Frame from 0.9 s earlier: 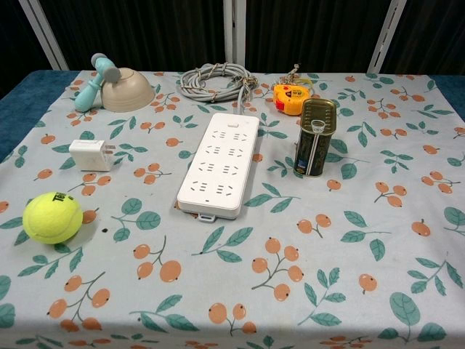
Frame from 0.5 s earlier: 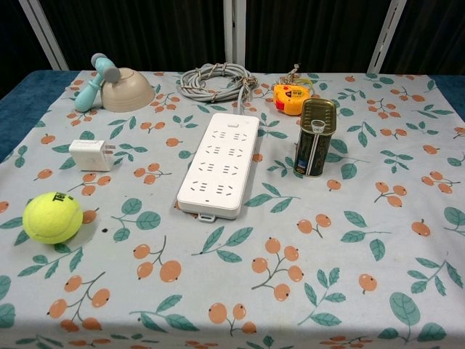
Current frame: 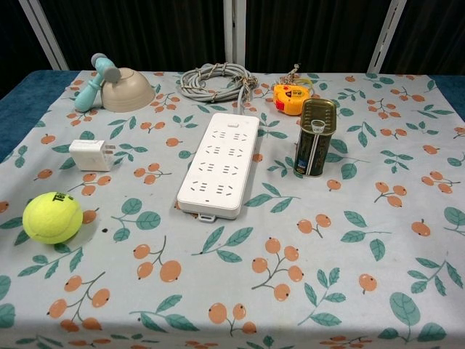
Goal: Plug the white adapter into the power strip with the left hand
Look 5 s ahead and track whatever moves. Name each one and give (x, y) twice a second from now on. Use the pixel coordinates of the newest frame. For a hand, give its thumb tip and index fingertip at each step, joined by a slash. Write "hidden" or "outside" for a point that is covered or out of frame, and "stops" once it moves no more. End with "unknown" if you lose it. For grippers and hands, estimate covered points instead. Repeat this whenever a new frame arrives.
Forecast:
white power adapter: (91, 155) (91, 155) (91, 155) (90, 154) (84, 146) (81, 141) (89, 150) (87, 152) (86, 153) (86, 153) (86, 141)
left robot hand: outside (69, 145)/(84, 103) (84, 159)/(90, 129) (89, 162)/(91, 141) (81, 153)/(84, 134) (75, 148)/(83, 130) (83, 156)/(94, 138) (82, 164)/(93, 138) (87, 165)/(95, 141) (90, 163)/(97, 144) (91, 151)/(94, 130)

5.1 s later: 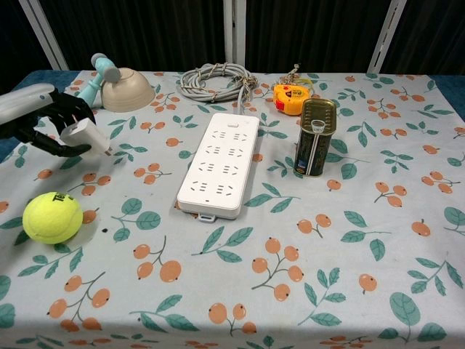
white power adapter: (86, 138) (135, 98) (176, 122) (198, 135) (201, 142) (201, 146) (200, 147) (197, 148) (201, 151) stops
left robot hand: (91, 148)/(94, 126) (139, 111)/(149, 87) (179, 134)/(193, 110) (201, 146)/(214, 121) (205, 153)/(216, 128) (205, 157)/(216, 132) (203, 157)/(215, 134) (200, 158)/(214, 135) (203, 163)/(217, 140) (205, 167)/(220, 144) (202, 165)/(216, 139)

